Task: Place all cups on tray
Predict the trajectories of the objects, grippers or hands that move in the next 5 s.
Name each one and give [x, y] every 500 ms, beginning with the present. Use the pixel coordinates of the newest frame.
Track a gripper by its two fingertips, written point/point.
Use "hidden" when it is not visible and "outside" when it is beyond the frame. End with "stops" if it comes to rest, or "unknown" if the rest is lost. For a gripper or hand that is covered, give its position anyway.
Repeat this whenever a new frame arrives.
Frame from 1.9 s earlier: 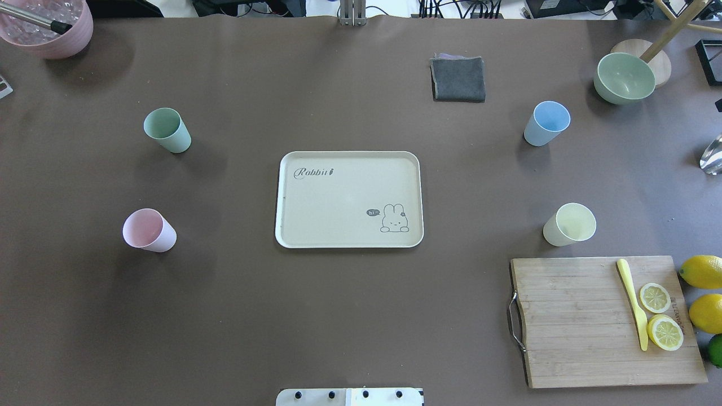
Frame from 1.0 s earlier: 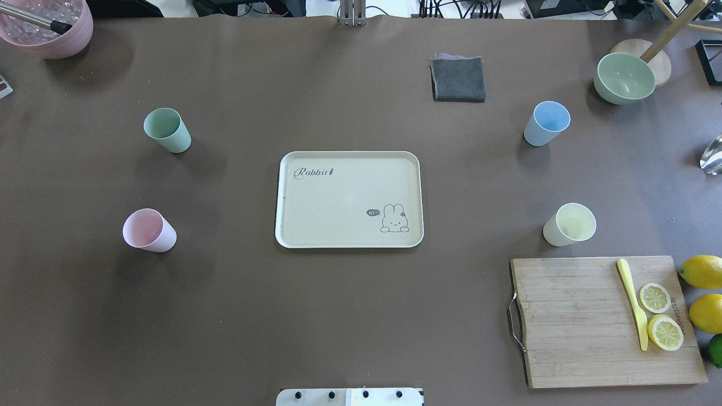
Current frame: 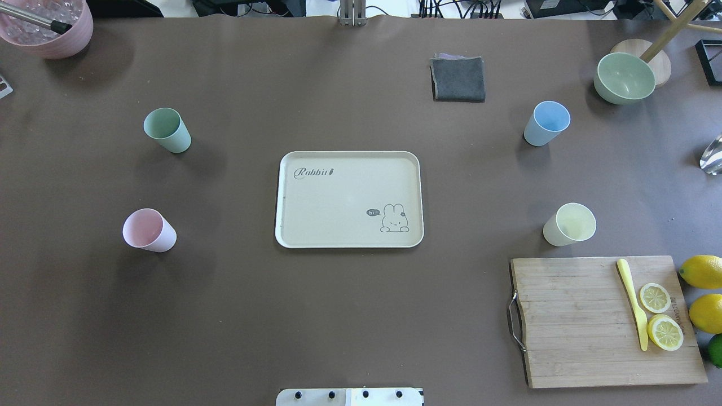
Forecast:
pale yellow cup: [570, 224] [570, 224] [570, 224] [570, 224] [570, 224] [567, 224] [564, 223] [518, 202] [463, 193] [428, 201] [414, 208]
pink cup: [149, 230] [149, 230] [149, 230] [149, 230] [149, 230] [149, 230] [149, 230] [149, 230] [149, 230] [153, 228] [212, 208]
robot's left gripper: outside outside outside outside/[8, 140] outside/[35, 148] outside/[37, 147] [12, 164]/[57, 162] [67, 201]/[107, 202] [100, 220]/[134, 223] [127, 223]/[138, 224] [184, 201]/[185, 201]
robot's right gripper: outside outside [674, 128]/[715, 130] [601, 165]/[641, 165] [573, 201]/[609, 197] [575, 214]/[606, 209] [582, 220]/[585, 219] [541, 200]/[542, 200] [475, 189]/[477, 189] [443, 197]/[444, 197] [429, 207]/[430, 207]

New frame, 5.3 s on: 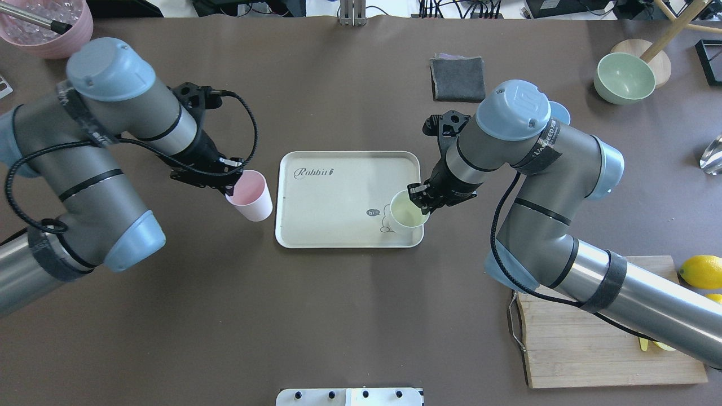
pink cup: [249, 195] [294, 199] [296, 206] stops
blue cup: [547, 123] [547, 123] [547, 123] [547, 123] [547, 123] [535, 119] [490, 122] [421, 143] [393, 167] [386, 173] [386, 173]
green cup: hidden hidden hidden [167, 130] [167, 130] [167, 130] [167, 130] [167, 130] [172, 127] [210, 122] [270, 140]
robot's left gripper: [227, 192]/[228, 192] [276, 194]/[277, 194] [266, 192]/[291, 191] [209, 138]/[253, 135] [183, 119]/[227, 117] [139, 108]/[183, 110] [88, 101]/[131, 107] [121, 126]/[159, 130] [148, 135]/[159, 136] [187, 114]/[188, 114] [264, 145]/[265, 145]
robot's right gripper: [425, 208]/[427, 207] [430, 176]/[459, 176] [508, 123]/[548, 123] [546, 111]/[585, 111] [549, 123]/[585, 123] [557, 123]/[562, 123] [502, 117]/[503, 117] [434, 145]/[435, 145] [408, 169]/[409, 169] [393, 168]/[411, 169] [408, 136]/[448, 139]

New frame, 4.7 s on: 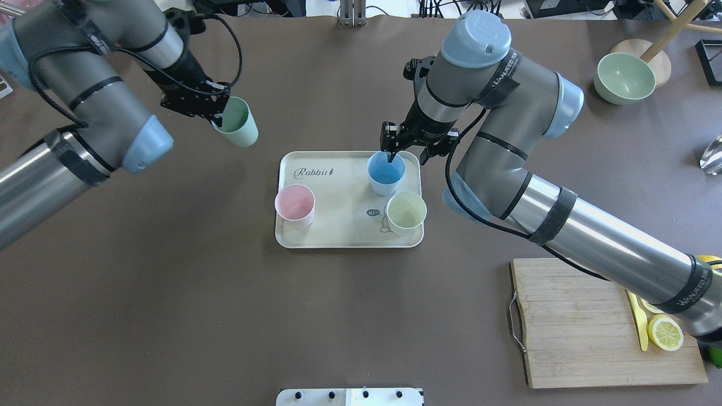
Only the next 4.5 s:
green cup: [235, 121] [293, 153] [312, 170] stops
robot's left gripper: [217, 123]/[218, 123] [282, 156]/[283, 156] [295, 170]/[297, 170] [289, 165]/[307, 164] [216, 121]/[259, 119] [52, 73]/[96, 83] outside outside outside outside
robot's right gripper: [393, 157]/[420, 159] [424, 128]/[464, 132] [448, 125]/[488, 128] [460, 123]/[500, 126] [510, 104]/[549, 105] [601, 85]/[642, 79] [661, 91]/[701, 83] [698, 101]/outside [705, 103]/outside [706, 104]/outside

